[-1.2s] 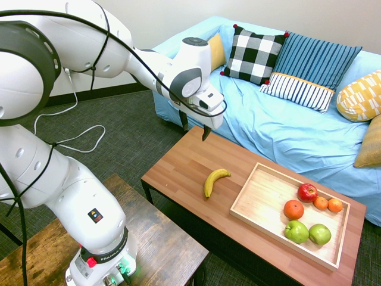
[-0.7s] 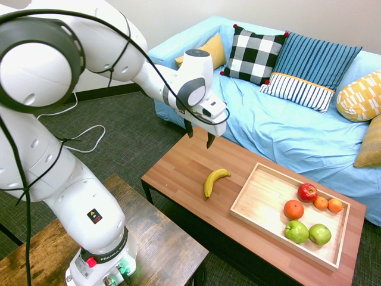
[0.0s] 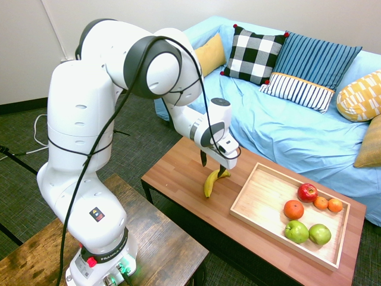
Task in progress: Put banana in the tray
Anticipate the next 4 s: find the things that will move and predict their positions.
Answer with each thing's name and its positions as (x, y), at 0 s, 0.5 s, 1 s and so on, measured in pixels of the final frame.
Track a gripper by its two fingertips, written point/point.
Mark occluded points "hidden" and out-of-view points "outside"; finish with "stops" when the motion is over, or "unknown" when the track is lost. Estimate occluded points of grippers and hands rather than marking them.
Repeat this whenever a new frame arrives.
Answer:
yellow banana: (213, 178) (213, 178) (212, 178) (212, 178) (211, 177) (225, 167) (257, 175) (261, 185) (264, 194)
gripper: (219, 175)/(206, 165) (219, 182)/(207, 172) (219, 185)/(208, 174) (216, 182)/(207, 174) (215, 180)/(211, 176) (231, 167)/(226, 163) (259, 175)/(254, 171) (269, 189)/(264, 184) (267, 196)/(263, 192)

